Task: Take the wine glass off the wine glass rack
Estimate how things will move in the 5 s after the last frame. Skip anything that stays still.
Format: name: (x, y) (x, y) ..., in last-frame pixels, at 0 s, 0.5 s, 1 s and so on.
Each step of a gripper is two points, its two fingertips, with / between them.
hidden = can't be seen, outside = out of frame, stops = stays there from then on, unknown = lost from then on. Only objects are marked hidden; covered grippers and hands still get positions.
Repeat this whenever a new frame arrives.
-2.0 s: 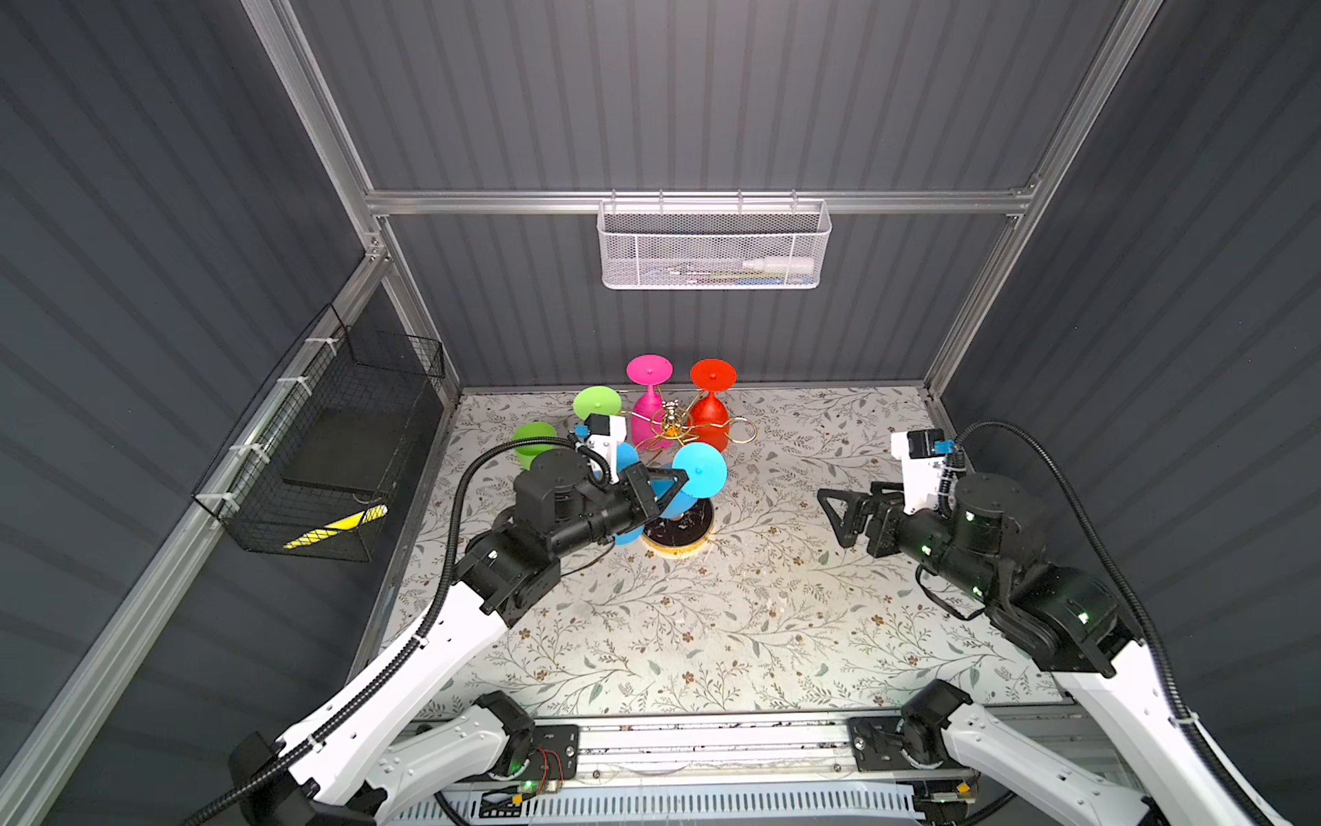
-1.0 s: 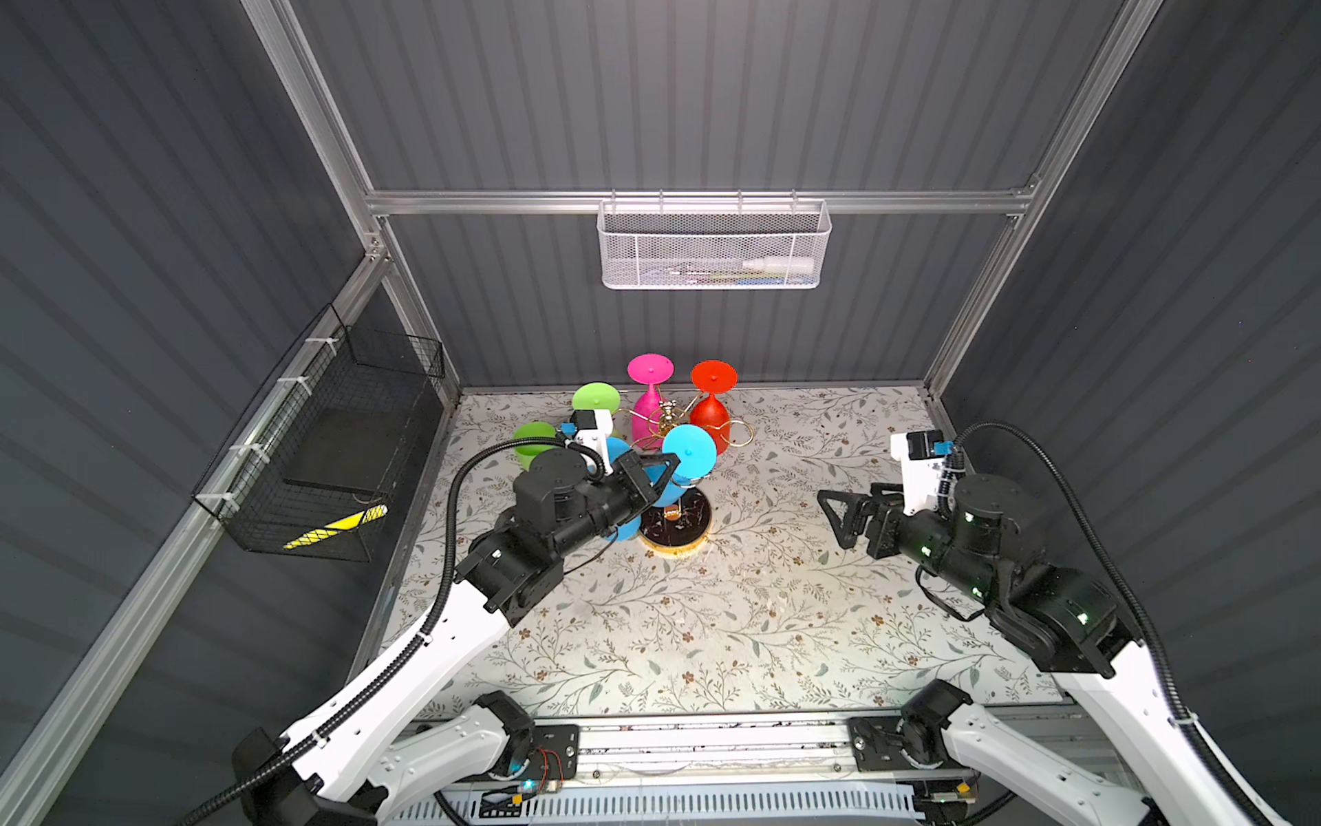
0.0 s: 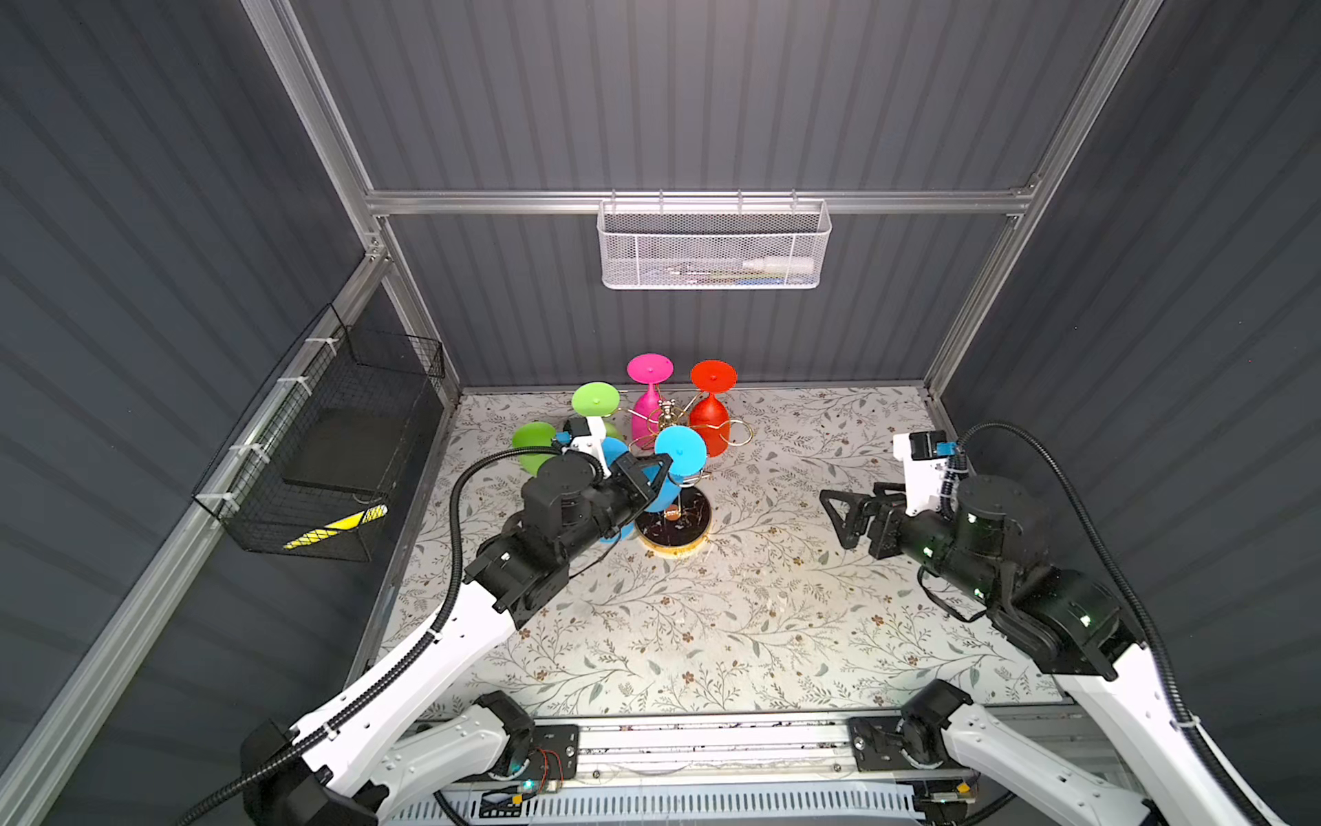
blue wine glass: (669, 467) (676, 464) (680, 460) (680, 461) (673, 465) (678, 481) (691, 503) (717, 502) (747, 490) (765, 481) (776, 474)
robot's left gripper: (666, 458)/(667, 457) (672, 454)/(673, 453) (680, 446)/(680, 446) (678, 446)/(679, 445) (667, 453)/(667, 452) (672, 467)/(672, 466) (690, 495)/(691, 494) (717, 493)/(718, 493) (738, 482)/(738, 482) (747, 476)/(748, 476) (756, 466)/(756, 466)
robot's right gripper: (820, 492)/(870, 485) (822, 492)/(873, 484) (823, 492)/(874, 484) (826, 494)/(877, 486) (827, 495)/(878, 487) (823, 494)/(875, 487) (822, 492)/(873, 485) (823, 492)/(875, 482) (806, 514)/(848, 480) (791, 522)/(826, 471) (765, 512)/(799, 456)

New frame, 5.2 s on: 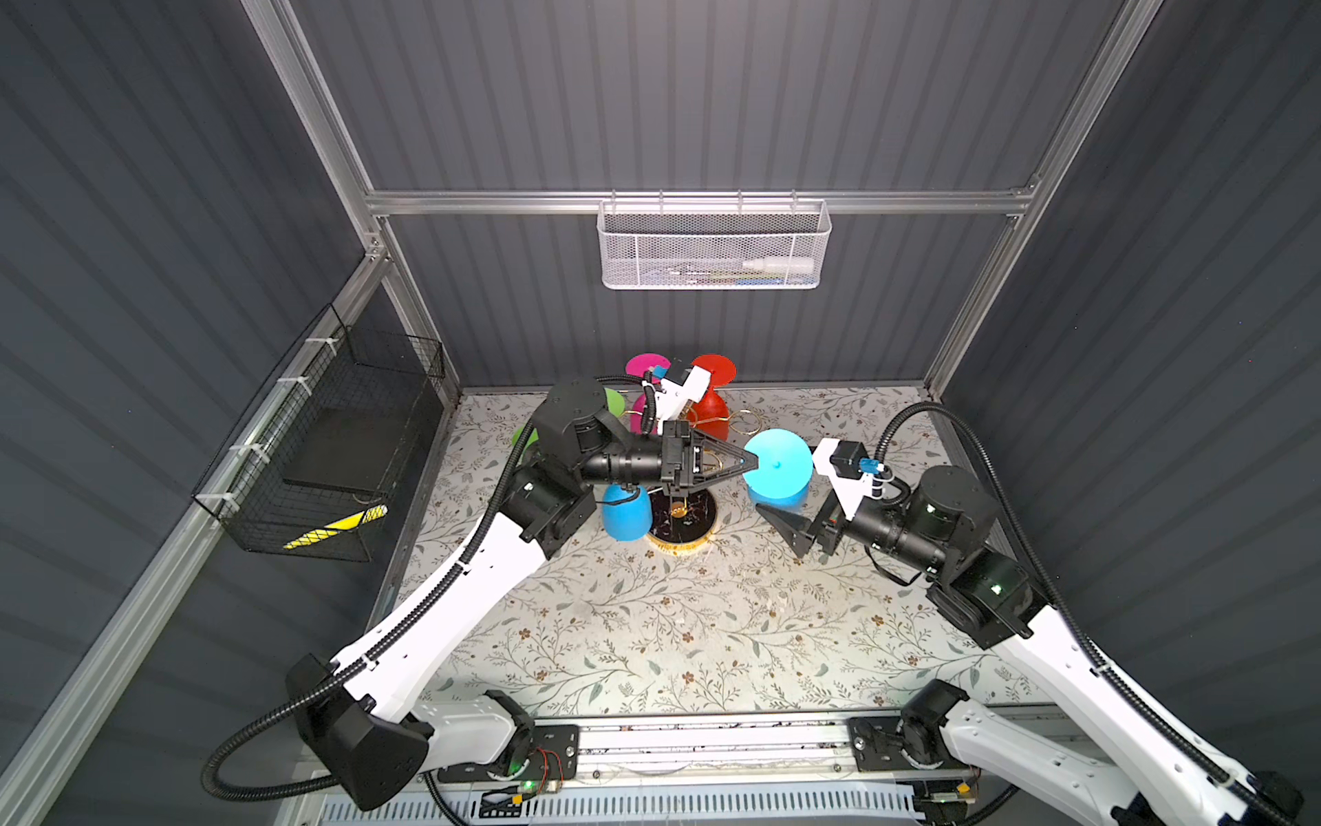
blue wine glass: (778, 471) (780, 465) (797, 452) (804, 450) (795, 458) (776, 468) (770, 473) (768, 468) (743, 421) (737, 415) (747, 405)
robot's left gripper: (756, 464)/(757, 463) (757, 457)/(757, 457) (747, 447)/(754, 443) (684, 396)/(709, 417) (721, 399)/(742, 437) (729, 394)/(747, 430) (738, 407)/(746, 424) (727, 416)/(728, 419) (674, 405)/(676, 406) stops
robot's right gripper: (756, 503)/(791, 449) (753, 490)/(785, 447) (764, 486)/(796, 450) (777, 479)/(808, 450) (771, 484)/(802, 459) (753, 498)/(782, 472) (745, 503)/(774, 477) (742, 502)/(781, 468) (803, 469)/(839, 442) (801, 444)/(821, 435) (786, 419)/(794, 417)

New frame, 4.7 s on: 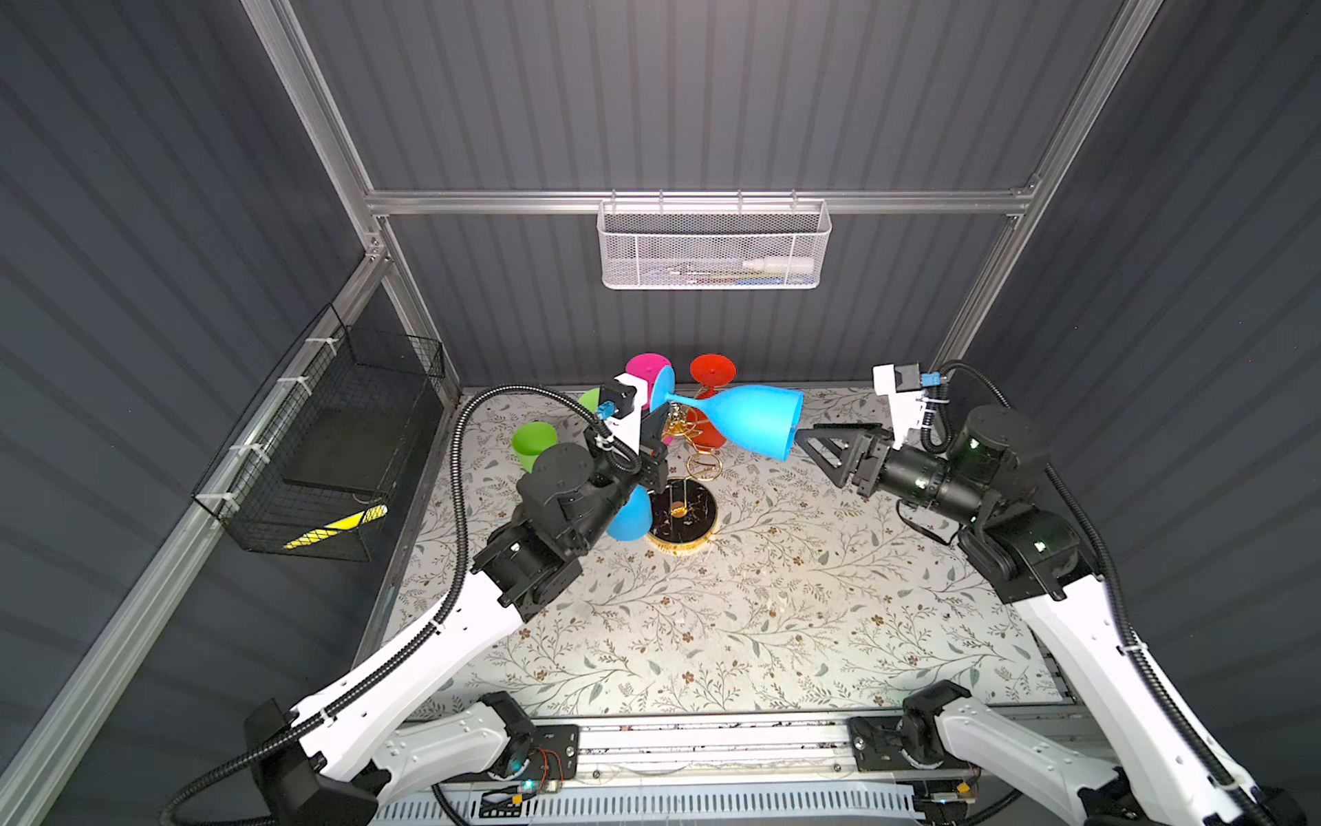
blue wine glass: (735, 413) (753, 401) (771, 390) (789, 378) (803, 393) (806, 409) (794, 424) (794, 435) stops
robot's left gripper: (666, 406)/(668, 407) (666, 406)/(668, 407) (660, 404)/(674, 409) (597, 396)/(651, 405) (497, 439)/(558, 437) (459, 484)/(518, 476) (459, 498)/(515, 487) (476, 492)/(533, 483) (549, 466)/(598, 465) (592, 484)/(633, 484) (586, 482)/(616, 473)
robot's right gripper: (796, 434)/(812, 427) (785, 416)/(789, 415) (787, 415)/(787, 415) (841, 389)/(841, 389) (868, 387)/(868, 387) (834, 387)/(834, 387) (808, 410)/(808, 410) (798, 408)/(813, 406) (834, 388)/(865, 391) (829, 441)/(859, 444) (826, 453)/(857, 456)

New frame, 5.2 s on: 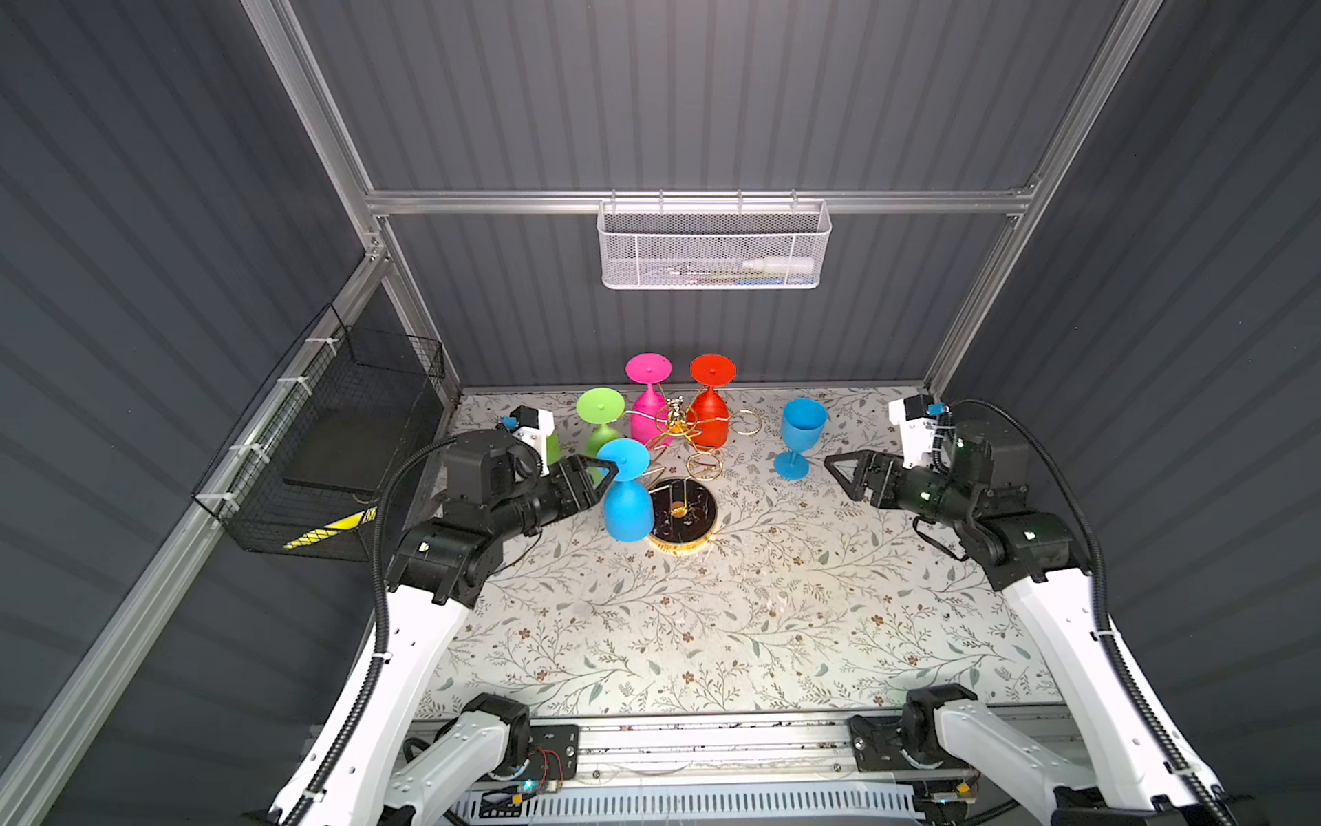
blue wine glass: (627, 489) (632, 489) (641, 485) (645, 482) (641, 482) (631, 485) (628, 476) (624, 466) (630, 468) (628, 459) (627, 450)
robot's left gripper: (595, 479)/(617, 468) (616, 471)/(627, 465) (609, 477)/(625, 468) (605, 471)/(628, 458) (613, 473)/(629, 463) (609, 469)/(615, 466) (607, 463)/(608, 463) (614, 457)/(614, 456) (623, 459)/(624, 459) (625, 453)/(626, 452) (625, 440)/(625, 439)

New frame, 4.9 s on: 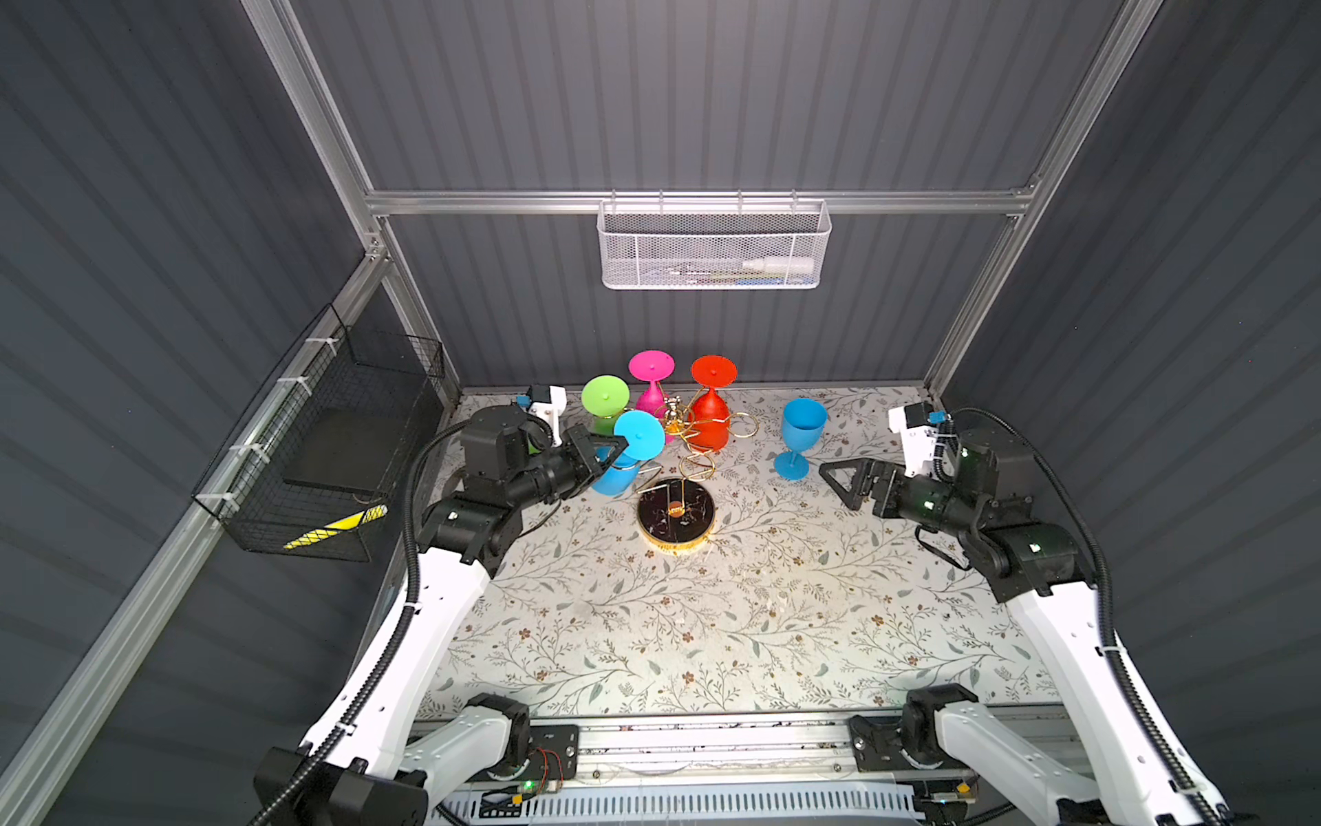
blue wine glass: (627, 452) (617, 446) (591, 440) (583, 423) (615, 386) (639, 373) (659, 374) (675, 375) (677, 374) (695, 370) (738, 388)
robot's left gripper: (625, 442)/(625, 442) (618, 436)/(619, 436) (591, 436)/(591, 435) (553, 430)/(554, 430) (583, 381)/(584, 381) (625, 372)/(625, 372) (637, 376)/(637, 376) (641, 377)/(641, 376) (642, 375)/(642, 375) (645, 370)/(645, 369) (630, 371)/(643, 370)
robot's right gripper: (821, 467)/(856, 469) (821, 468)/(857, 470) (821, 468)/(857, 470) (821, 469)/(857, 470) (826, 459)/(862, 449) (776, 457)/(812, 410) (716, 428)/(753, 363) (680, 409)/(713, 346) (656, 407)/(686, 347) (666, 408)/(693, 359) (723, 421)/(757, 384)

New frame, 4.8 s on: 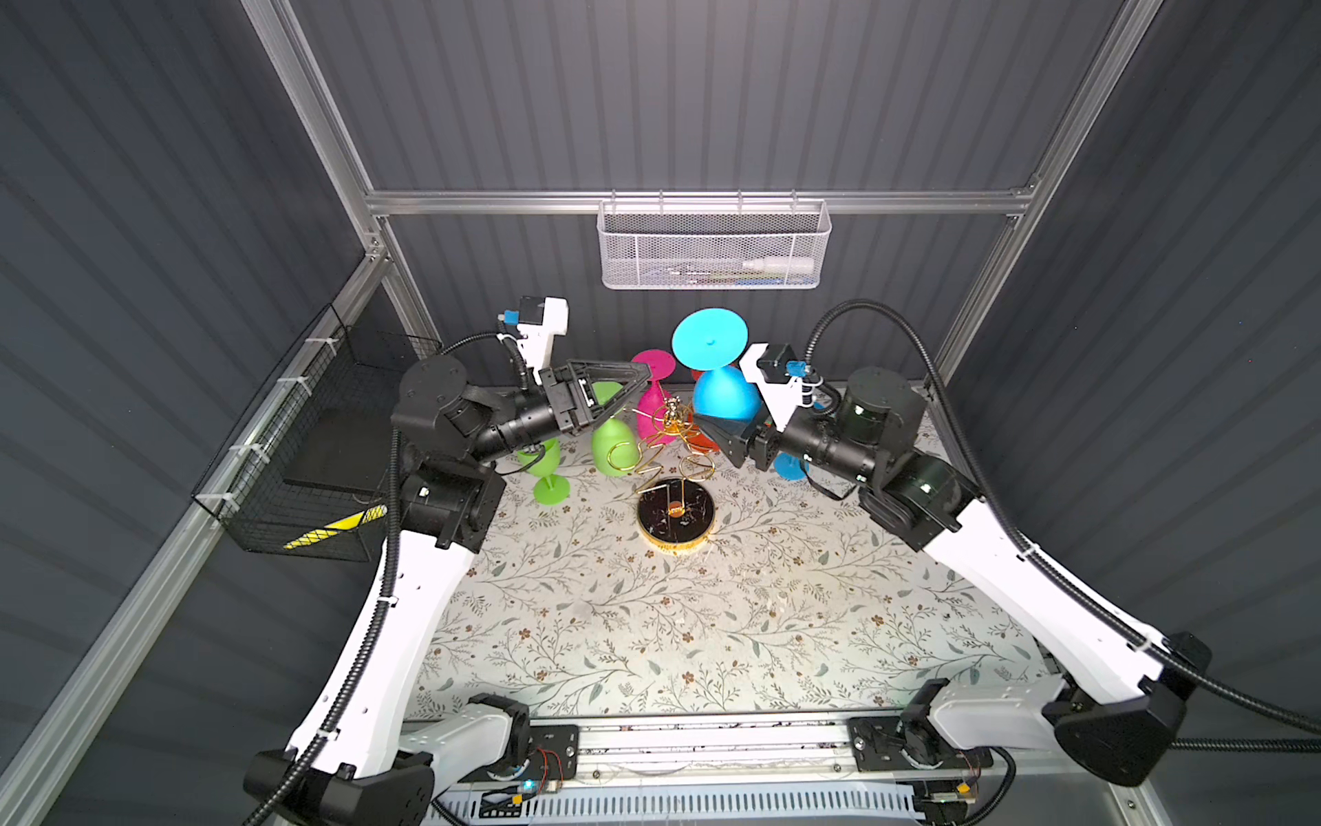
blue wine glass: (718, 372) (768, 413) (755, 422) (743, 427) (736, 436) (740, 424) (710, 403) (700, 399) (700, 399) (703, 399) (729, 399)
robot's left gripper: (643, 377)/(646, 370) (626, 365)/(650, 384) (667, 367)/(690, 399) (679, 370)/(700, 403) (688, 374)/(702, 396) (685, 382)/(687, 385) (642, 390)/(644, 391) (635, 396)/(637, 396) stops
robot's right gripper: (695, 412)/(725, 370) (745, 450)/(779, 421) (737, 460)/(769, 433) (725, 464)/(756, 438) (714, 474)/(743, 447) (711, 472)/(750, 436) (794, 451)/(825, 425) (784, 432)/(805, 424) (762, 417)/(780, 410) (740, 408)/(747, 406) (743, 406)/(744, 406)

